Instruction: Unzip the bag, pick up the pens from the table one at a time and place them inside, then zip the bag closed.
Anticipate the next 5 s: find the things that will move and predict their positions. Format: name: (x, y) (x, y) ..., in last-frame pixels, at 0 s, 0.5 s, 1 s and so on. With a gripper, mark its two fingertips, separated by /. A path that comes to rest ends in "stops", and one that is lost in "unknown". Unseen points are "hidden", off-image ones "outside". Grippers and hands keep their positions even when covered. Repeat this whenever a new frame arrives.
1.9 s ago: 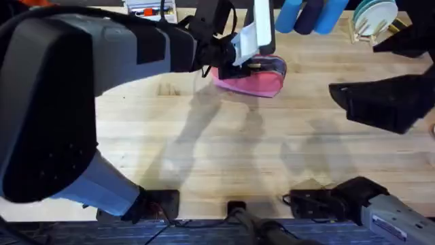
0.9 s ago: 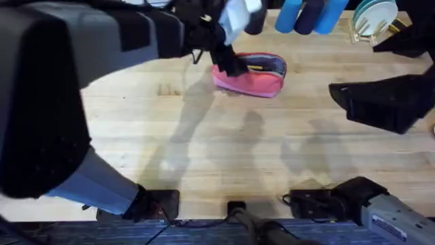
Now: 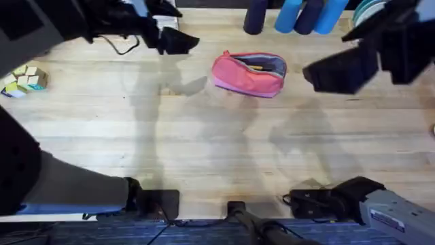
robot's left gripper: (183, 15)/(199, 36) (171, 24)/(187, 43) (174, 24)/(186, 53) (175, 24)/(186, 54) (175, 24)/(186, 55) (175, 24)/(186, 55) (175, 24)/(186, 55) (175, 24)/(186, 55) (175, 24)/(186, 55) (175, 24)/(186, 55) (178, 34)/(188, 61)
robot's right gripper: (304, 65)/(342, 35) (284, 30)/(324, 7) (270, 31)/(306, 20) (263, 19)/(300, 9) (246, 11)/(279, 8) (221, 29)/(251, 26) (216, 43)/(243, 42) (214, 54)/(233, 53) (223, 52)/(224, 52) (223, 52)/(223, 52) (225, 40)/(225, 40)

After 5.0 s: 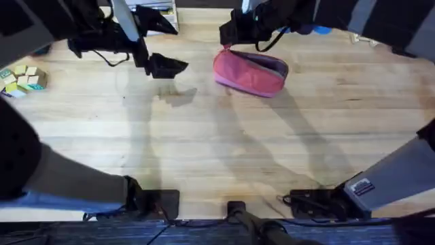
robot's left gripper: (178, 34)/(188, 61) (202, 51)/(208, 74) (215, 51)/(219, 73) (221, 50)/(225, 67) (224, 54)/(227, 63) (226, 57)/(226, 58) (228, 58)/(228, 58) (227, 60)/(227, 60) (227, 60)/(227, 60) (227, 60)/(227, 60) (223, 48)/(229, 71)
robot's right gripper: (225, 40)/(225, 40) (225, 39)/(225, 39) (225, 39)/(225, 39) (225, 39)/(225, 39) (225, 39)/(225, 39) (226, 40)/(226, 40) (234, 46)/(234, 46) (266, 43)/(266, 43) (258, 39)/(258, 39) (243, 31)/(277, 25) (243, 32)/(277, 26)

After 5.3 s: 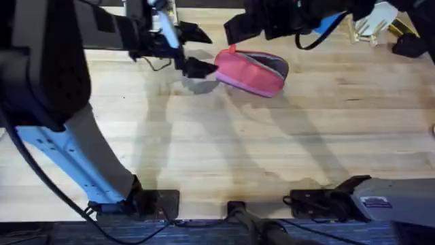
robot's left gripper: (212, 42)/(219, 64) (187, 31)/(194, 52) (187, 31)/(194, 52) (188, 34)/(195, 54) (188, 34)/(195, 54) (188, 34)/(195, 54) (188, 34)/(195, 54) (193, 36)/(199, 56) (212, 44)/(217, 65) (224, 49)/(229, 70) (227, 55)/(229, 62)
robot's right gripper: (234, 36)/(268, 28) (228, 30)/(263, 27) (223, 35)/(256, 35) (216, 40)/(246, 40) (212, 44)/(241, 44) (219, 44)/(233, 44) (228, 43)/(228, 43) (228, 42)/(228, 42) (230, 31)/(230, 31) stops

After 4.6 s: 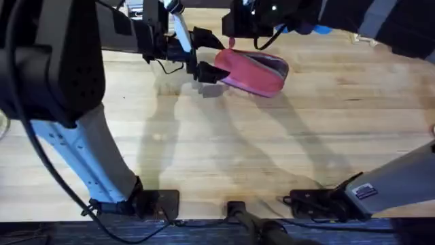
robot's left gripper: (225, 49)/(230, 70) (228, 58)/(228, 59) (228, 59)/(228, 59) (228, 59)/(228, 59) (228, 59)/(228, 59) (228, 59)/(228, 59) (225, 50)/(231, 70) (204, 42)/(211, 61) (189, 36)/(198, 54) (186, 34)/(194, 53) (186, 36)/(195, 54)
robot's right gripper: (230, 32)/(230, 32) (231, 34)/(231, 34) (252, 52)/(252, 52) (281, 54)/(281, 54) (297, 31)/(298, 31) (254, 49)/(291, 38) (252, 49)/(289, 38) (246, 41)/(284, 43) (221, 54)/(258, 55) (215, 57)/(251, 60) (211, 59)/(245, 62)

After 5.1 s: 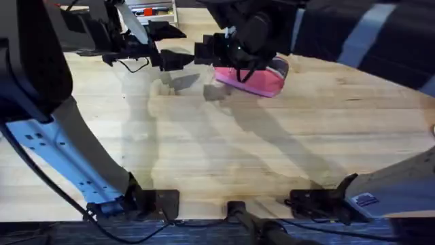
robot's left gripper: (186, 36)/(195, 54) (186, 36)/(195, 54) (186, 36)/(195, 54) (186, 36)/(195, 54) (186, 36)/(195, 54) (192, 37)/(199, 55) (217, 44)/(223, 64) (227, 51)/(232, 66) (229, 57)/(229, 58) (230, 57)/(230, 57) (233, 59)/(233, 59)
robot's right gripper: (210, 60)/(244, 62) (210, 54)/(241, 58) (215, 54)/(234, 57) (229, 56)/(231, 56) (230, 56)/(230, 56) (230, 49)/(231, 49) (232, 44)/(232, 44) (232, 44)/(232, 44) (240, 52)/(240, 52) (269, 51)/(269, 51) (295, 55)/(295, 55)

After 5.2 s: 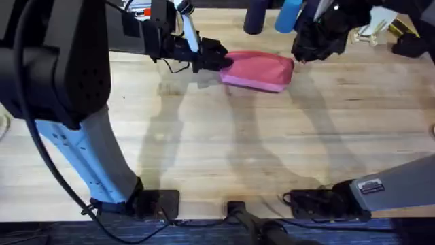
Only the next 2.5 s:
robot's left gripper: (233, 59)/(233, 59) (233, 60)/(233, 60) (231, 59)/(231, 59) (231, 59)/(231, 59) (228, 51)/(232, 65) (225, 47)/(231, 68)
robot's right gripper: (303, 56)/(303, 56) (316, 76)/(316, 76) (319, 90)/(320, 90) (313, 55)/(347, 61) (310, 51)/(352, 55) (310, 52)/(352, 56)

